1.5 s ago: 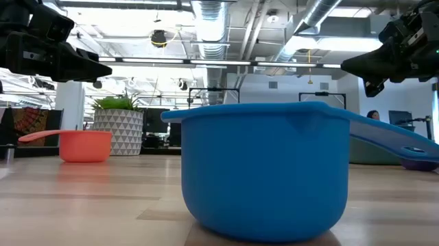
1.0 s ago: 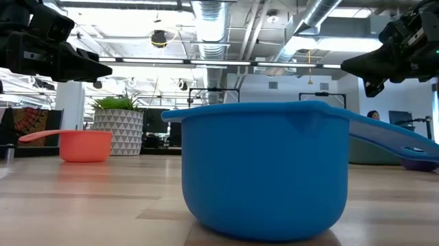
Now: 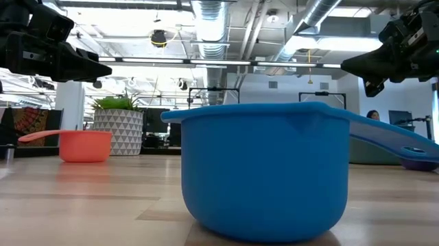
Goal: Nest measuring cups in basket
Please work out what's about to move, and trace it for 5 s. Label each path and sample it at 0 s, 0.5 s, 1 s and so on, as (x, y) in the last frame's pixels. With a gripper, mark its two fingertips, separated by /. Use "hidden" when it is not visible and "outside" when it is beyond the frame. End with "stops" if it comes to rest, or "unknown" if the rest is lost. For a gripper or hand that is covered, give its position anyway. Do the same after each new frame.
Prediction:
robot's left gripper: (110, 71)/(110, 71) (110, 71)/(110, 71) (111, 71)/(111, 71) (112, 72)/(112, 72) (118, 89)/(115, 84) (124, 67)/(121, 61) (105, 83)/(103, 78) (65, 82)/(60, 70) outside outside outside
robot's right gripper: (344, 66)/(342, 70) (344, 66)/(342, 70) (337, 68)/(336, 71) (330, 66)/(330, 69) (305, 77)/(306, 80) (278, 62)/(279, 65) (241, 63)/(243, 66) (201, 55)/(203, 58) (183, 42)/(186, 48) (172, 34)/(182, 50) (178, 44)/(188, 58)

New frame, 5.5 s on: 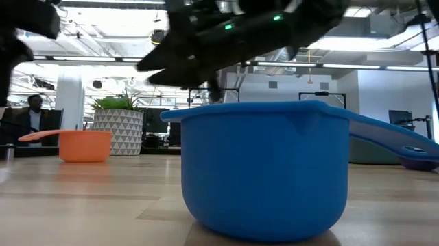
red measuring cup: hidden hidden hidden hidden hidden hidden hidden hidden (52, 94) (72, 102) (78, 119)
robot's left gripper: outside outside outside outside outside outside outside outside (79, 89)/(79, 89) (109, 99)/(109, 99) (106, 112)/(103, 112)
robot's right gripper: (133, 67)/(145, 81) (72, 64)/(91, 79) (57, 40)/(76, 61) (60, 55)/(80, 73) (37, 46)/(59, 68) outside outside (234, 23)/(234, 27) (269, 40)/(268, 43) (272, 40)/(272, 41) (267, 49)/(267, 51)

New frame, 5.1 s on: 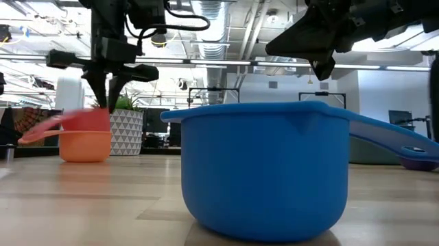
orange measuring cup: (80, 145) (84, 145) (84, 145) (85, 145) (94, 141) (128, 119) (127, 115) (123, 142) (138, 140) (141, 147) (142, 148)
red measuring cup: (78, 123) (82, 140) (83, 140) (84, 140) (93, 136) (126, 114) (124, 109) (120, 135) (135, 133) (141, 140) (142, 141)
robot's left gripper: (112, 114)/(108, 114) (116, 117)/(110, 117) (107, 123)/(105, 123) (94, 144)/(90, 145) (105, 142)/(105, 142) (130, 123)/(130, 123) (123, 127)/(123, 127) (131, 144)/(131, 144) (141, 139)/(142, 139) (149, 130)/(151, 126) (165, 58)/(165, 50)
robot's right gripper: (266, 49)/(266, 51) (266, 49)/(267, 51) (266, 54)/(267, 60) (266, 52)/(267, 61) (274, 55)/(274, 60) (288, 57)/(288, 59) (278, 32)/(278, 39) (291, 15)/(289, 27) (286, 64)/(284, 76) (235, 31)/(235, 64) (247, 107)/(242, 122)

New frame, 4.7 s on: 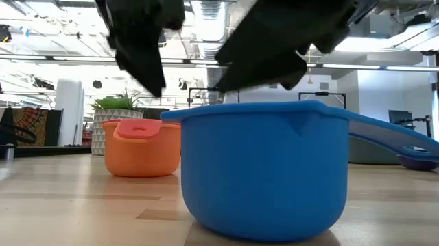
blue measuring cup: (278, 165) (278, 165) (297, 154) (255, 118) (187, 90) (157, 85) (157, 85) (157, 91) (153, 113) (147, 134) (147, 134)
robot's left gripper: (161, 96)/(164, 88) (168, 55)/(166, 48) (156, 72)/(157, 71) (138, 56)/(143, 56) (118, 46)/(119, 46) (117, 43)/(118, 41) (115, 46)/(116, 43) (112, 50)/(112, 47) (105, 51)/(104, 46) (85, 83)/(78, 77) (91, 123)/(84, 119)
robot's right gripper: (219, 65)/(220, 92) (255, 116)/(247, 130) (262, 162)/(255, 167) (237, 143)/(238, 145) (167, 78)/(173, 86) (178, 98)/(181, 101) (174, 97)/(181, 104) (174, 96)/(182, 104) (161, 81)/(185, 109) (180, 106)/(203, 127) (192, 118)/(200, 127)

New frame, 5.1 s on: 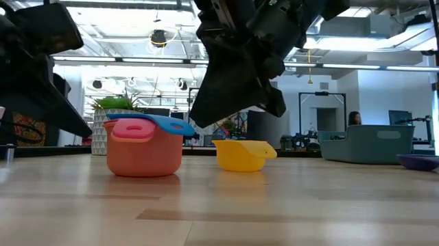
orange measuring cup: (144, 148) (144, 148) (152, 148) (155, 148) (164, 149) stops
red measuring cup: (143, 141) (143, 141) (152, 141) (154, 142) (162, 142) stops
blue measuring cup: (147, 134) (147, 134) (156, 134) (157, 134) (161, 135) stops
yellow measuring cup: (243, 155) (243, 155) (243, 155) (243, 155) (243, 155) (243, 155) (243, 155) (243, 155) (243, 155) (243, 155) (225, 154)
robot's left gripper: (90, 129)/(83, 126) (94, 146)/(86, 143) (109, 143)/(102, 137) (118, 145)/(114, 139) (128, 139)/(125, 130) (130, 108)/(125, 93) (152, 40)/(157, 30) (173, 77)/(178, 68) (229, 104)/(235, 97) (227, 139)/(235, 136) (220, 157)/(227, 156)
robot's right gripper: (192, 118)/(199, 125) (200, 124)/(204, 129) (199, 120)/(203, 126) (189, 130)/(193, 135) (166, 96)/(170, 104) (208, 83)/(212, 89) (292, 103)/(302, 101) (343, 121)/(356, 123) (331, 101)/(343, 113) (337, 105)/(348, 115) (338, 106)/(348, 115)

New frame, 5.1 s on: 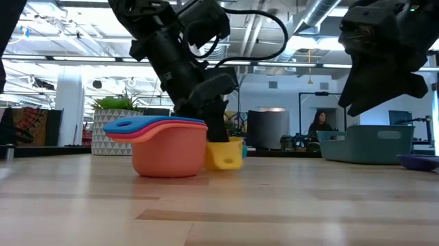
yellow measuring cup: (220, 154) (246, 130) (186, 104) (158, 105) (158, 128) stops
green measuring cup: hidden hidden hidden hidden hidden hidden hidden hidden (415, 106) (283, 84) (249, 79)
robot's left gripper: (221, 158)/(227, 156) (245, 126)/(247, 125) (185, 83)/(184, 81) (182, 104)/(181, 102) (188, 107)/(185, 101) (202, 79)/(202, 76) (203, 79)/(203, 75) (201, 52)/(200, 46) (229, 59)/(231, 51) (238, 54)/(243, 48) (244, 53)/(249, 49)
robot's right gripper: (339, 106)/(349, 115) (342, 105)/(350, 113) (344, 104)/(351, 111) (338, 103)/(344, 109) (343, 104)/(350, 111) outside outside outside (368, 119)/(369, 121) (262, 80)/(263, 81) (252, 77)/(254, 78)

